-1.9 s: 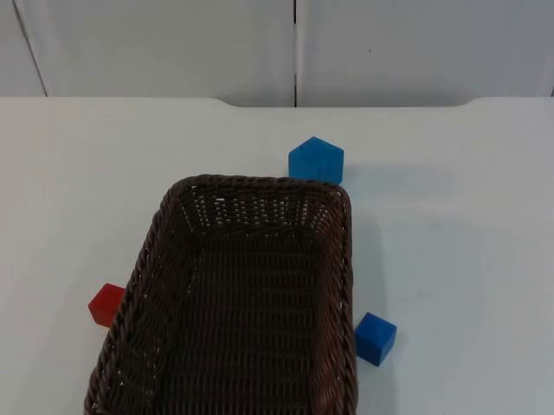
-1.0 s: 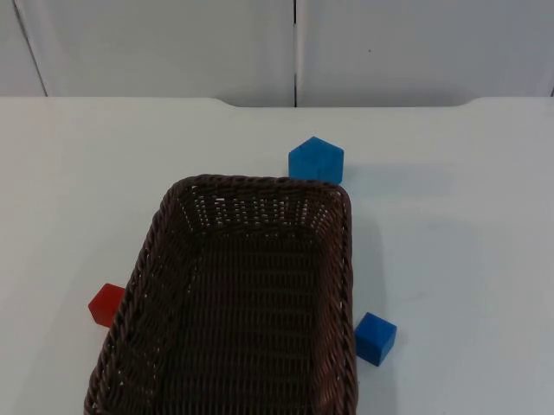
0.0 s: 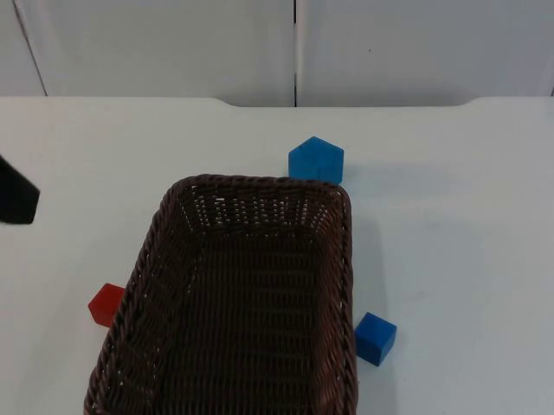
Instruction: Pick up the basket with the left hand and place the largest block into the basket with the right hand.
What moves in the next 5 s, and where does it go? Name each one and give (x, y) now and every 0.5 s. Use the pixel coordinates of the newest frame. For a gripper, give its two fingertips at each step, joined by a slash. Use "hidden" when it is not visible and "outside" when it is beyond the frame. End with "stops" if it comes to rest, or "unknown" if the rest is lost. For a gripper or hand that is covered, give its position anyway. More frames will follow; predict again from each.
dark brown wicker basket: (235, 304) (235, 304) (235, 304) (235, 304) (235, 304) (235, 304) (235, 304) (235, 304) (235, 304) (240, 305) (262, 256)
robot's left gripper: outside/(17, 201) outside/(57, 135) (3, 147)/(93, 134) (50, 180)/(129, 164) (111, 219)/(184, 209) (130, 253)/(200, 242) (138, 277)/(206, 264) (150, 272)/(217, 258) (160, 283)/(221, 269) (190, 273)/(201, 270) (211, 235)/(220, 231)

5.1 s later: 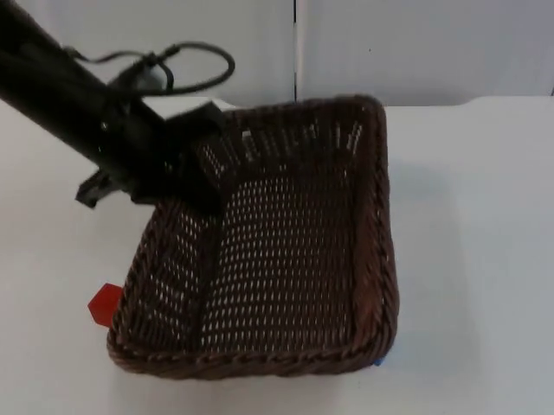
dark brown wicker basket: (267, 244) (234, 216) (222, 218) (229, 208) (235, 194) (217, 204) stops
robot's left gripper: (210, 218)/(220, 214) (174, 173)/(184, 169) (162, 176)/(173, 172) (163, 173)/(174, 168) (154, 170)/(165, 165) (129, 179)/(140, 174) stops
robot's right gripper: outside outside outside outside outside outside outside outside (523, 130)/outside (400, 175)/(439, 142) (350, 178)/(383, 146)

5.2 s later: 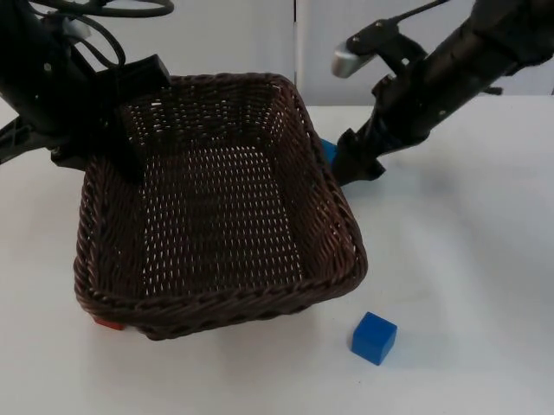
large blue cube: (316, 166) (316, 166) (315, 164) (343, 126) (371, 88) (412, 44) (470, 0) (514, 0) (513, 0) (404, 21) (307, 86)
robot's right gripper: (331, 181)/(363, 150) (300, 191)/(332, 160) (294, 192)/(325, 163) (298, 177)/(316, 161) (339, 119)/(357, 104) (393, 51)/(414, 39) outside (511, 15)/(535, 1) (508, 11)/(535, 0) (380, 16)/outside (275, 122)/(302, 98)

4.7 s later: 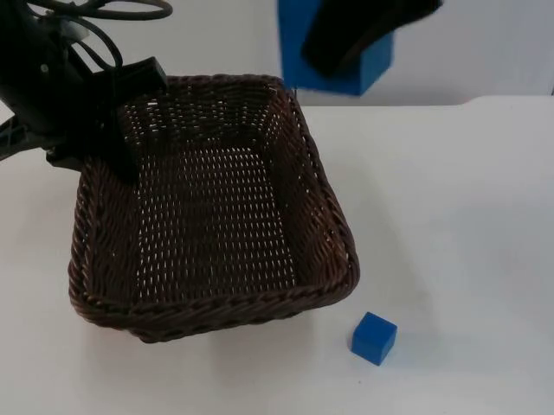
dark brown wicker basket: (208, 208) (208, 208) (208, 208) (208, 207) (207, 208) (207, 210) (207, 213) (213, 213) (253, 194) (276, 197) (281, 207)
large blue cube: (335, 35) (289, 119) (252, 192) (255, 221) (258, 237) (261, 250) (260, 253) (265, 254) (296, 241) (312, 245) (314, 249)
robot's left gripper: (124, 179)/(135, 174) (124, 179)/(135, 174) (124, 179)/(135, 174) (124, 179)/(135, 173) (123, 179)/(134, 174) (123, 179)/(134, 174) (123, 181)/(134, 176) (130, 181)/(141, 176) (185, 161)/(194, 157) (219, 171)/(227, 168) (215, 179)/(237, 170)
robot's right gripper: (326, 51)/(353, 30) (259, 138)/(288, 115) (240, 212)/(269, 189) (241, 233)/(269, 209) (226, 215)/(267, 181) (294, 54)/(340, 19) (421, 7)/outside outside (512, 1)/outside outside outside

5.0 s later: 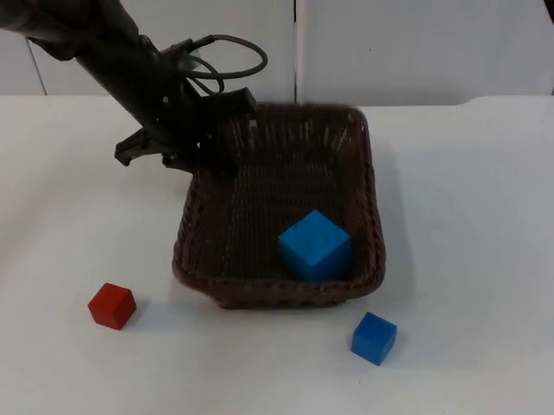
robot's left gripper: (215, 179)/(237, 170) (195, 160)/(249, 139) (192, 115)/(252, 99) (242, 84)/(312, 82) (236, 22)/(323, 28) outside (7, 8)/(116, 23) outside outside outside outside

